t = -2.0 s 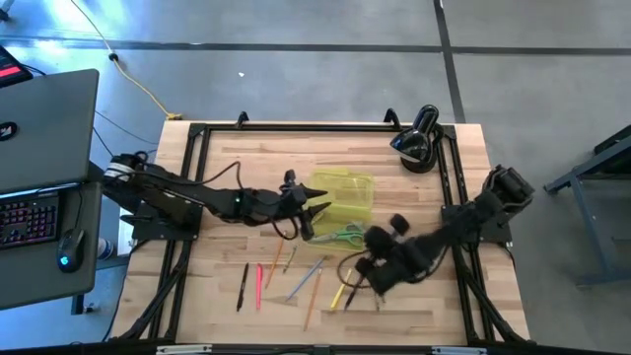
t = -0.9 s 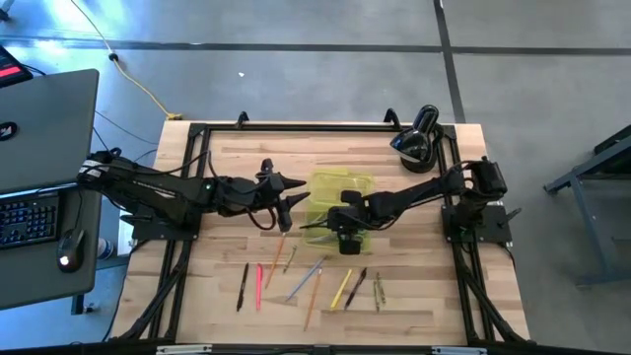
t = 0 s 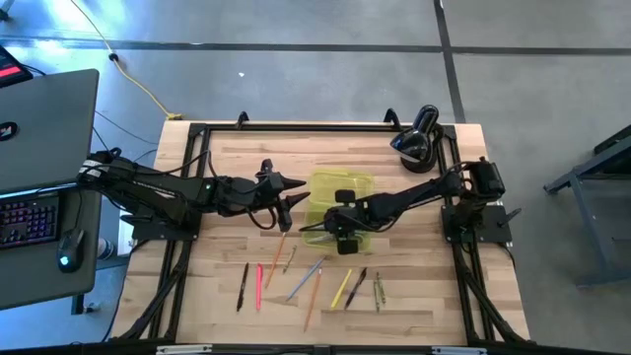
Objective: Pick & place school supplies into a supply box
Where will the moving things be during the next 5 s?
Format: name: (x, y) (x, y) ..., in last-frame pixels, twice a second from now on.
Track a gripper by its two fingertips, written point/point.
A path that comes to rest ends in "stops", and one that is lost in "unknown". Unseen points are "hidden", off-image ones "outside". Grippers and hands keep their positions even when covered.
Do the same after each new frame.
robot's left gripper: (306, 182)/(310, 193) (306, 182)/(310, 193) (306, 182)/(310, 193) (306, 182)/(310, 193) (307, 185)/(311, 196) (279, 207)/(283, 216) (243, 251)/(250, 258) (229, 277)/(238, 281) (236, 290)/(245, 294) (240, 281)/(248, 284) (242, 273)/(251, 277)
robot's right gripper: (333, 226)/(333, 219) (332, 226)/(332, 219) (332, 226)/(332, 219) (332, 226)/(332, 219) (330, 226)/(330, 219) (330, 239)/(329, 232) (327, 234)/(327, 227) (325, 227)/(326, 220) (318, 225)/(318, 218) stops

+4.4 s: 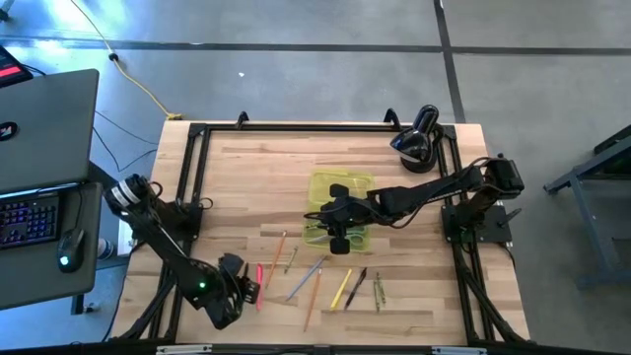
robot's left gripper: (242, 280)/(251, 284) (242, 273)/(250, 277) (243, 266)/(252, 270) (255, 279)/(262, 284) (255, 279)/(263, 284) (254, 279)/(262, 284) (250, 277)/(259, 283) (244, 278)/(253, 284) (243, 277)/(251, 282) (245, 274)/(253, 279) (247, 271)/(255, 277)

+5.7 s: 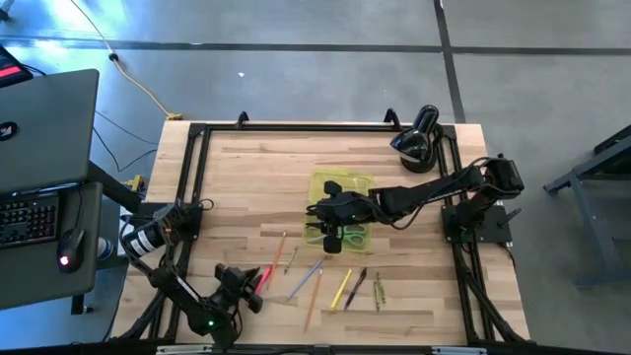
slim black pen: (246, 287) (247, 284) (262, 271) (307, 264) hidden (325, 238) (332, 238) (336, 242) stops
robot's left gripper: (254, 269)/(262, 276) (257, 269)/(259, 270) (270, 249)/(272, 250) (320, 226)/(321, 227) (328, 219)/(329, 221) (333, 218)/(334, 219) (347, 226)/(348, 228) (355, 225)/(357, 231) (356, 218)/(358, 224) (354, 206)/(356, 211) (337, 194)/(339, 198)
robot's right gripper: (307, 223)/(307, 215) (307, 223)/(307, 215) (306, 223)/(307, 215) (309, 223)/(309, 215) (322, 212)/(321, 205) (360, 195)/(361, 187) (377, 213)/(377, 206) (378, 221)/(378, 214) (377, 221)/(377, 215) (375, 206)/(376, 200) (378, 211)/(378, 205)

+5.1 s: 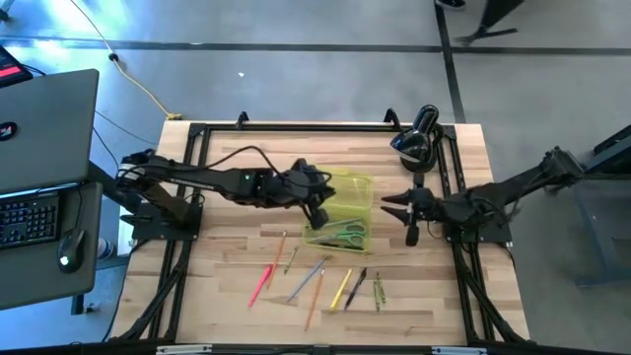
green crayon: (381, 288) (381, 288) (381, 288) (381, 288) (381, 288) hidden hidden (329, 226) (327, 224) stops
robot's left gripper: (334, 188)/(336, 191) (324, 183)/(326, 187) stops
robot's right gripper: (380, 207)/(381, 201) (389, 256)/(390, 251) (379, 281)/(381, 276) (377, 289)/(380, 284) (383, 286)/(385, 283) (387, 267)/(387, 267) (351, 235)/(351, 235) (348, 226)/(349, 224) (353, 237)/(355, 232) (374, 270)/(377, 266) (374, 303)/(376, 299)

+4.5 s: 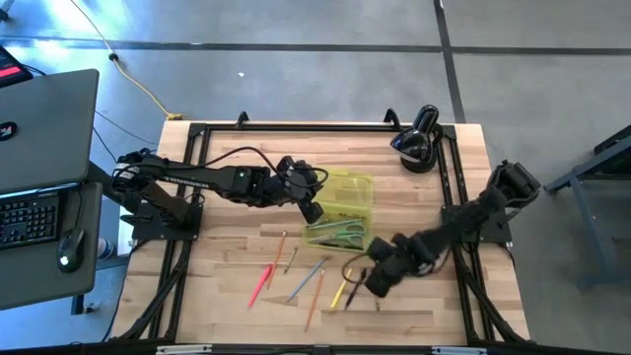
robot's right gripper: (374, 270)/(377, 266) (374, 303)/(376, 299) (379, 295)/(383, 292) (376, 293)/(379, 290) (374, 293)/(377, 290) (372, 292)/(375, 289) (371, 291)/(374, 288) (364, 293)/(365, 288) (351, 303)/(348, 298) stops

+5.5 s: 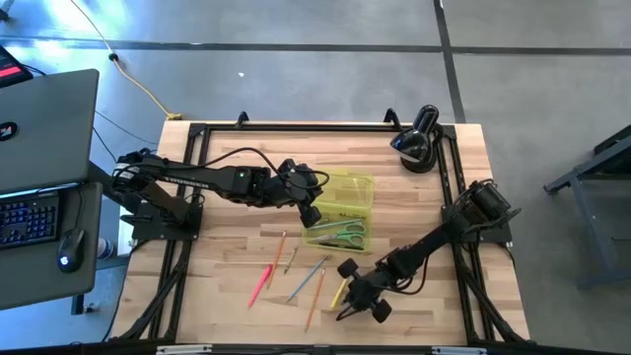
thick black pen: hidden (359, 279) (341, 224) stops
robot's right gripper: (347, 298)/(347, 297) (343, 274)/(342, 273) (332, 230)/(332, 229) (336, 227)/(336, 222) (343, 270)/(340, 265) (378, 308)/(373, 304) (383, 300)/(379, 297) (386, 298)/(381, 296) (380, 306)/(376, 304) stops

